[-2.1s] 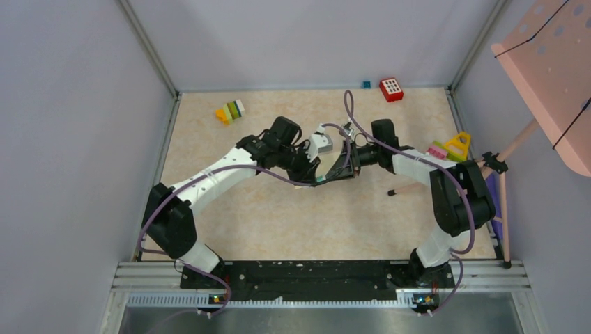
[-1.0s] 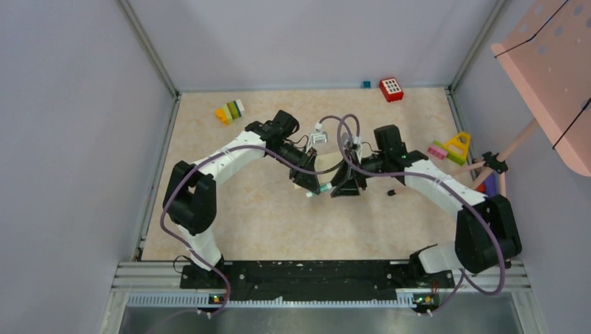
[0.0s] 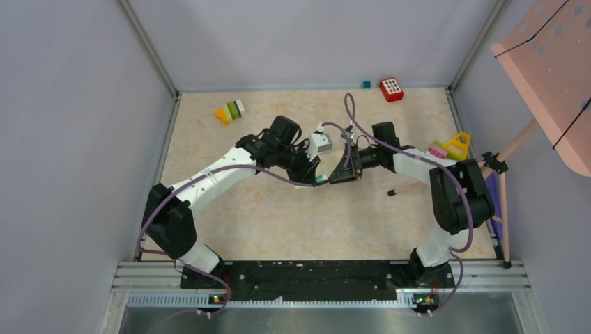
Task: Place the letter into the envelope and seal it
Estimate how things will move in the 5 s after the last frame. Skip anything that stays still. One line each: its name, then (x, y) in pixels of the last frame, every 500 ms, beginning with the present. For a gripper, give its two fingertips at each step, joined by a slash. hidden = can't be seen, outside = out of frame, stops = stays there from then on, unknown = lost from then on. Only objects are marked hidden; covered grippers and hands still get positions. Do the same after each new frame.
green and white glue stick: (317, 180) (318, 183) (319, 185) (320, 188) (321, 193) (317, 187) (316, 181) (319, 182) (321, 185) (323, 193) (321, 196)
robot's left gripper: (315, 180)/(316, 184) (317, 181)/(319, 185) (316, 181)/(318, 185) (320, 188)/(321, 191) (323, 197)/(323, 198) (315, 185)/(316, 188) (315, 181)/(317, 184) (316, 180)/(318, 184) (318, 182)/(320, 186) (324, 197)/(325, 200) (324, 200)/(324, 203)
robot's right gripper: (328, 179)/(329, 181) (327, 175)/(328, 177) (327, 177)/(327, 179) (331, 185)/(331, 184) (337, 199)/(334, 191) (335, 180)/(334, 176) (332, 177)/(331, 179) (328, 178)/(328, 181) (328, 180)/(328, 181) (334, 194)/(334, 193) (339, 199)/(329, 188)

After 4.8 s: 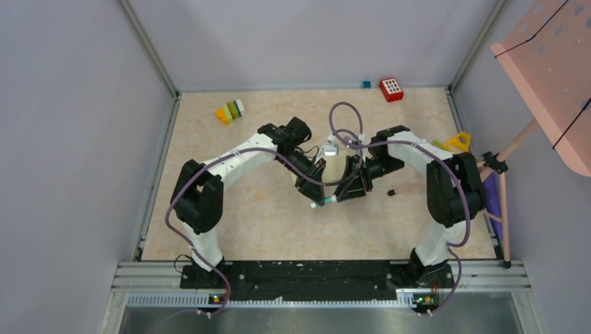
green and white glue stick: (324, 201) (315, 186) (315, 180) (317, 184) (318, 184) (319, 185) (319, 185) (319, 185) (320, 189) (323, 199) (322, 194)
robot's left gripper: (324, 202)/(324, 204) (317, 188)/(318, 191) (311, 173)/(313, 177) (317, 183)/(318, 187) (316, 182)/(317, 187) (317, 185)/(318, 190) (316, 185)/(318, 189) (316, 185)/(318, 189) (316, 186)/(318, 190) (323, 198)/(323, 201) (321, 197)/(321, 200)
robot's right gripper: (337, 200)/(334, 196) (339, 188)/(333, 185) (335, 172)/(345, 164) (335, 166)/(340, 165) (329, 174)/(332, 175) (326, 177)/(328, 178) (325, 179)/(326, 180) (325, 182)/(326, 183) (325, 186)/(326, 186) (330, 195)/(330, 193) (328, 200)/(328, 186)

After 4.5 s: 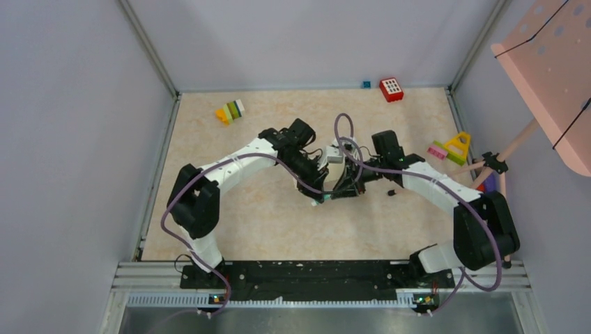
green and white glue stick: (323, 199) (321, 194) (320, 189) (318, 183) (318, 183) (319, 184) (319, 191) (319, 196) (314, 188) (318, 187) (318, 184)
robot's left gripper: (323, 198)/(324, 202) (321, 197)/(321, 199) (314, 187)/(316, 191) (314, 183)/(316, 187) (315, 183)/(317, 187) (315, 183)/(317, 188) (318, 192)/(319, 195) (320, 196)/(320, 198) (312, 185)/(313, 188) stops
robot's right gripper: (330, 196)/(330, 194) (328, 197)/(328, 184) (327, 175)/(329, 172) (325, 176)/(328, 177) (325, 178)/(327, 179) (324, 180)/(325, 180) (327, 189)/(328, 188) (329, 196)/(328, 190) (328, 179)/(328, 177) stops

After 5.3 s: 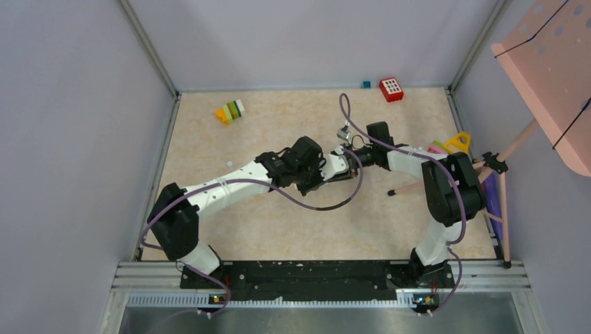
green and white glue stick: (319, 184) (318, 189) (318, 194) (318, 192) (319, 185) (320, 184) (321, 185) (321, 191) (322, 197) (322, 197) (319, 187)
robot's left gripper: (315, 183)/(317, 188) (317, 191)/(319, 194) (320, 200)/(321, 201) (314, 188)/(316, 191) (314, 182)/(316, 187) (316, 182)/(318, 186) (317, 184)/(319, 188) (319, 193)/(320, 197) (322, 197)/(322, 200) (321, 195)/(322, 197) (318, 187)/(319, 191)
robot's right gripper: (324, 180)/(325, 181) (326, 187)/(327, 186) (328, 194)/(328, 185) (330, 177)/(332, 176) (328, 177)/(330, 179) (326, 180)/(327, 182) (327, 183)/(327, 184) (330, 194)/(330, 193) (331, 196)/(331, 194) (334, 198)/(333, 187) (330, 179)/(331, 178)

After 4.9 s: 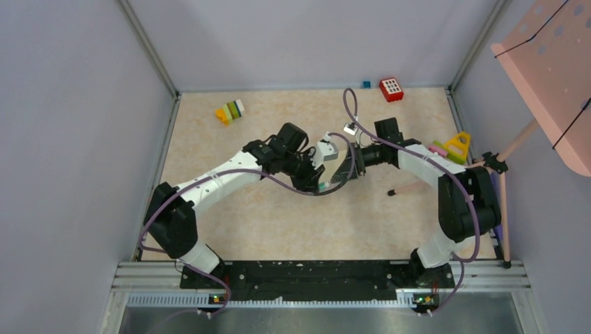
robot's left gripper: (317, 187)/(318, 191) (315, 184)/(317, 188) (316, 186)/(318, 190) (319, 190)/(320, 194) (318, 190)/(320, 194) (297, 163)/(308, 178) (259, 145)/(275, 158) (228, 157)/(242, 162) (228, 160)/(239, 164) (227, 160)/(236, 163) (227, 162)/(230, 164)
robot's right gripper: (331, 180)/(332, 178) (326, 183)/(328, 183) (324, 187)/(326, 188) (322, 189)/(323, 189) (322, 189)/(323, 190) (322, 190)/(323, 190) (327, 186)/(328, 186) (331, 181)/(332, 181) stops

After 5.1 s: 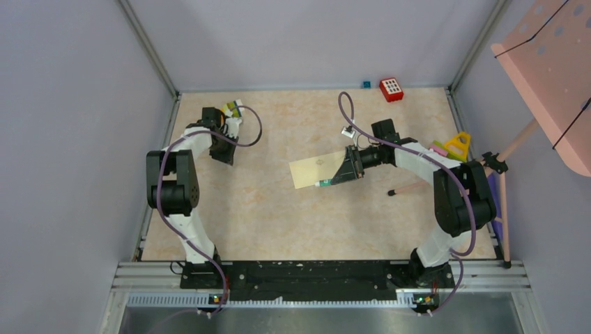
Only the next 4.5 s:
green and white glue stick: (326, 183) (325, 173) (325, 153) (328, 148) stops
small white cap: (229, 165) (254, 151) (302, 131) (310, 137) (315, 140) (319, 145) stops
robot's left gripper: (228, 163)/(231, 164) (251, 150)/(254, 150) (299, 127)/(300, 128) (313, 136)/(313, 135) (314, 137)/(314, 137) (317, 142)/(318, 142) stops
robot's right gripper: (331, 182)/(332, 181) (330, 172)/(331, 171) (330, 153)/(331, 150) (332, 150)/(332, 147) (338, 149)/(338, 146) (338, 150)/(338, 147) (339, 151)/(338, 147) (338, 148)/(339, 145) stops

